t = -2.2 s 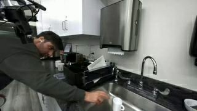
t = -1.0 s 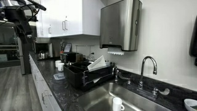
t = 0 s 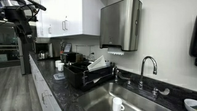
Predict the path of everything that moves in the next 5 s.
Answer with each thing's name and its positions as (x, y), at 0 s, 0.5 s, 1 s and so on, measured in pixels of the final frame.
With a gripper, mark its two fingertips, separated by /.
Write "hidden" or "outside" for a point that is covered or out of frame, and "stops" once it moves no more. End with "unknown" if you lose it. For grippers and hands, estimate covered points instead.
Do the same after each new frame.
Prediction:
gripper: (32, 42)/(26, 43) (32, 42)/(26, 43) (32, 42)/(26, 43) (43, 44)/(36, 44) (62, 52)/(53, 51) (75, 59)/(65, 58) (76, 59)/(65, 58) (76, 59)/(65, 58) (76, 59)/(66, 58) (83, 64)/(73, 62) (92, 72)/(82, 70)

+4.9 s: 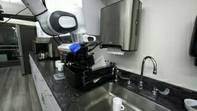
gripper: (91, 71)/(81, 69) (93, 73)/(83, 71) (95, 75)/(85, 72) (104, 81)/(94, 77) (110, 86)/(100, 82) (111, 88)/(101, 84) (111, 88)/(101, 84) (112, 93)/(103, 88) (113, 95)/(104, 90) (114, 95)/(105, 90) (115, 96)/(107, 91)

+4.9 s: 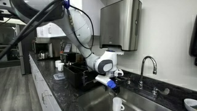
white mug: (118, 105) (118, 105) (118, 105) (118, 105) (118, 105) (117, 105) (117, 103) (114, 97) (112, 92) (106, 84) (99, 77)
gripper: (115, 96)/(106, 91) (116, 98)/(107, 93) (117, 100)/(108, 95) (117, 101)/(108, 96) (115, 102)/(109, 98) (113, 101)/(112, 100) (114, 99)/(114, 99) (113, 93)/(112, 93) (107, 87)/(107, 87) (100, 81)/(100, 81) (93, 74)/(93, 74)

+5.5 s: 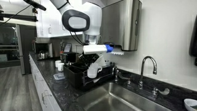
white mug: (94, 71) (89, 65) (82, 62) (76, 61) (73, 60) (72, 60) (70, 58) (63, 52) (60, 42) (61, 42) (63, 44)
gripper: (88, 68)/(88, 68) (84, 63)/(84, 63) (78, 61)/(78, 61) (72, 59)/(72, 59) (69, 59)/(69, 59) (70, 59)/(69, 59) (67, 57)/(67, 57) (62, 52)/(62, 52) (58, 40)/(58, 40) (60, 42)/(60, 42) (63, 43)/(63, 43)

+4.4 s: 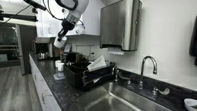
white mug: (60, 42) (63, 43) (66, 46) (69, 47) (72, 48) (73, 48) (70, 48) (67, 46) (68, 47) (69, 47) (70, 47)
gripper: (59, 41)/(59, 41) (62, 43)/(62, 43) (66, 46)/(66, 46) (69, 48)/(69, 48) (73, 49)/(73, 49) (73, 49)/(73, 49) (72, 48)/(72, 48) (67, 47)/(67, 47) (69, 48)/(69, 48) (70, 48)/(70, 48) (71, 48)/(71, 48)

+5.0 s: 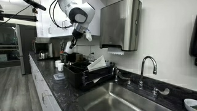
white mug: (70, 47) (72, 47) (73, 48) (75, 48) (76, 49) (80, 51) (83, 51) (82, 51) (82, 50) (83, 51) (83, 51)
gripper: (71, 48)/(71, 48) (73, 47)/(73, 47) (75, 48)/(75, 48) (76, 49)/(76, 49) (77, 49)/(77, 49) (78, 48)/(78, 51) (79, 46)/(79, 52) (84, 44)/(83, 49) (88, 41)/(84, 45) (88, 41)/(78, 44) (90, 42)/(78, 45)

